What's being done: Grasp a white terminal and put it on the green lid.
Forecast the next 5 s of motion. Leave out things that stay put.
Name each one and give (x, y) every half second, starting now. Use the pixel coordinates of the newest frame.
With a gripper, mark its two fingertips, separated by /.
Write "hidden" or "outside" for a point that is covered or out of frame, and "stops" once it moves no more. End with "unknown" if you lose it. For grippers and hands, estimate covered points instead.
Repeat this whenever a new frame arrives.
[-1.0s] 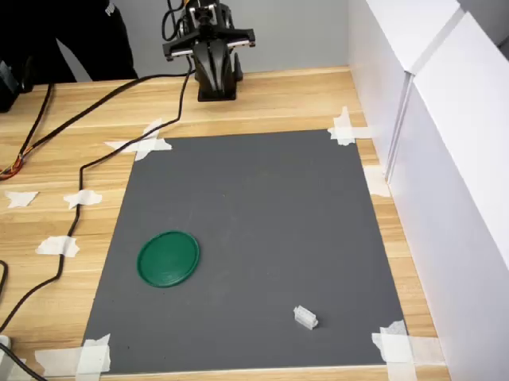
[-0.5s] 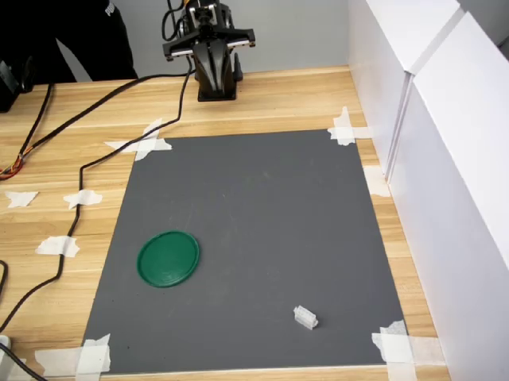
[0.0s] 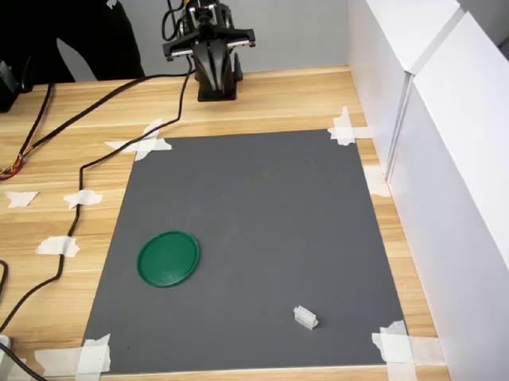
gripper: (220, 95)/(220, 95) (215, 81)/(215, 81) (209, 67)/(209, 67) (240, 108)/(224, 116) (260, 145)/(222, 178) (313, 206)/(279, 249) (312, 261)/(280, 306) (310, 266)/(274, 308) (303, 271)/(267, 307) (323, 287)/(292, 325) (315, 299)/(292, 328)

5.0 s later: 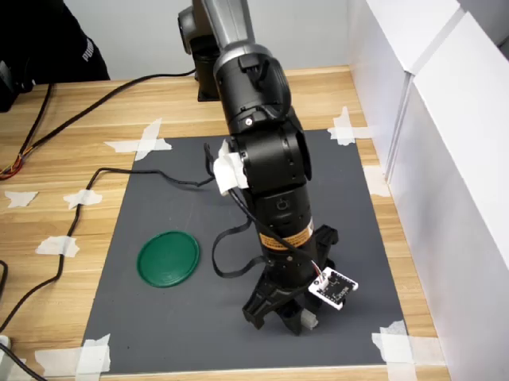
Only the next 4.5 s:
white terminal: (305, 317) (307, 310) (290, 264) (215, 231) (156, 237) (150, 241) (157, 244) (161, 246) stops
gripper: (315, 299)/(292, 328) (308, 307)/(303, 313) (300, 261)/(294, 267) (207, 225)/(200, 229) (146, 231)/(139, 235) (172, 243)/(166, 248) (165, 247)/(159, 252) (175, 231)/(137, 255) (161, 142)/(147, 144) (191, 65)/(191, 65)

